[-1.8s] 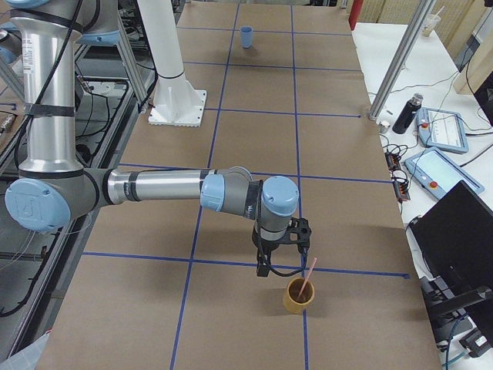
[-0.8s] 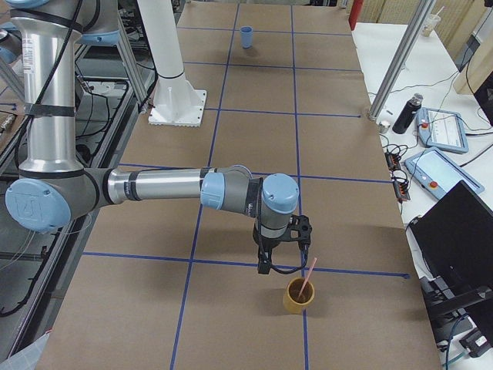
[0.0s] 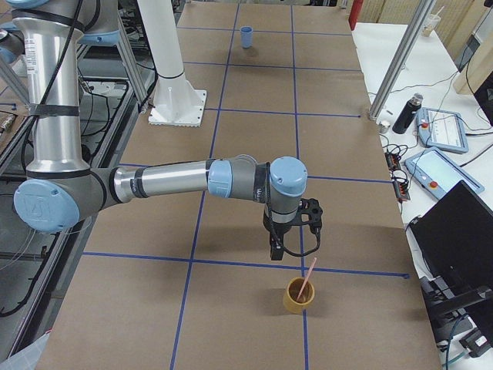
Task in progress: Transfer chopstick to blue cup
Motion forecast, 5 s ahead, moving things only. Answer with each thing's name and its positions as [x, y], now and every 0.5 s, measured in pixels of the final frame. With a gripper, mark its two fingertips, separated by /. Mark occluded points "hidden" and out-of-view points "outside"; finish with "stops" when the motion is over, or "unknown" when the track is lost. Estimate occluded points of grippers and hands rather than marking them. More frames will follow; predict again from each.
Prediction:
blue cup: [246, 37] [246, 37] [246, 37] [246, 37] [246, 37] [246, 37] [250, 38] [255, 39] [276, 48] [286, 63] [285, 81]
robot's left gripper: [283, 1]/[281, 7] [268, 15]/[268, 21] [256, 22]/[256, 28] [250, 24]/[249, 29] [248, 27]/[247, 32] [247, 29]/[246, 34] [247, 34]/[247, 35] [252, 35]/[252, 35] [274, 42]/[274, 42] [287, 62]/[287, 63] [283, 85]/[283, 86]
robot's right gripper: [273, 229]/[274, 257] [269, 232]/[270, 260] [269, 230]/[270, 258] [269, 226]/[269, 254] [271, 226]/[270, 254] [271, 226]/[270, 254] [272, 225]/[271, 253] [272, 223]/[271, 251] [272, 220]/[272, 248] stops

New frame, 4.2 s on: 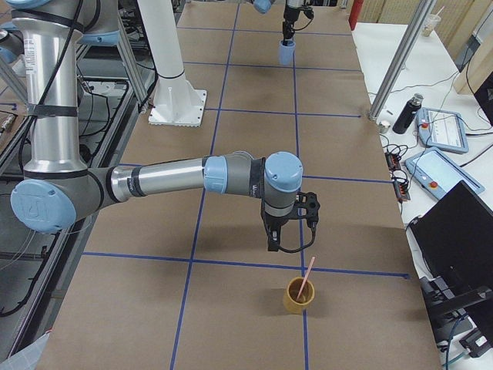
blue cup: [287, 52] [285, 71] [284, 89] [284, 100] stops
robot's left gripper: [284, 48]/[284, 49] [287, 75]/[287, 75] [281, 90]/[281, 90] [282, 94]/[282, 95] [282, 97]/[282, 97] [282, 97]/[283, 98] [284, 85]/[288, 91] [287, 63]/[293, 70] [286, 58]/[292, 65] stops
robot's right gripper: [272, 219]/[272, 246] [272, 218]/[272, 246] [273, 218]/[273, 246] [273, 217]/[273, 245] [274, 217]/[274, 245] [274, 216]/[275, 244] [274, 217]/[274, 245] [276, 232]/[275, 261] [291, 248]/[303, 277] [303, 254]/[322, 280] [300, 254]/[322, 277]

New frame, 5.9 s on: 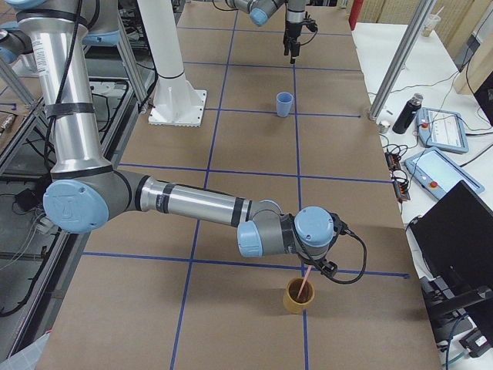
pink chopstick: [304, 281] [304, 281] [304, 280] [305, 279] [309, 273] [317, 258] [316, 208] [310, 140] [304, 79] [297, 81] [291, 84]
robot's left gripper: [286, 59]/[292, 66] [286, 59]/[291, 66] [286, 58]/[291, 66] [286, 58]/[291, 65] [286, 58]/[291, 65] [285, 58]/[291, 66] [284, 57]/[290, 64] [291, 48]/[296, 55] [298, 38]/[301, 45] stops
robot's right gripper: [299, 255]/[324, 273] [304, 261]/[322, 274] [310, 264]/[317, 268] [312, 264]/[314, 265] [321, 256]/[324, 258] [330, 232]/[333, 234] [339, 163]/[341, 165] [333, 91]/[334, 93] [313, 61]/[314, 63] [303, 66]/[303, 67] [305, 69]/[306, 71]

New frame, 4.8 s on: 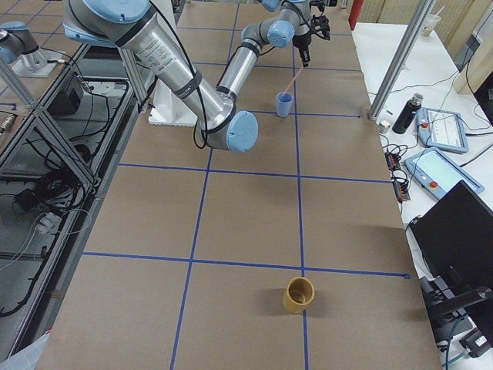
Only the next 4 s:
pink chopstick: [293, 82] [290, 86] [287, 91] [293, 96] stops
robot's left gripper: [298, 36]/[301, 44] [298, 37]/[301, 44] [298, 37]/[301, 44] [298, 37]/[302, 45] [304, 27]/[306, 35] [302, 7]/[302, 14] outside outside outside
robot's right gripper: [306, 67]/[306, 68] [301, 73]/[302, 74] [296, 78]/[296, 79] [296, 73]/[300, 82] [307, 80]/[314, 94] [307, 131]/[320, 147] [293, 199]/[303, 224] [282, 244]/[290, 272] [279, 253]/[285, 282]

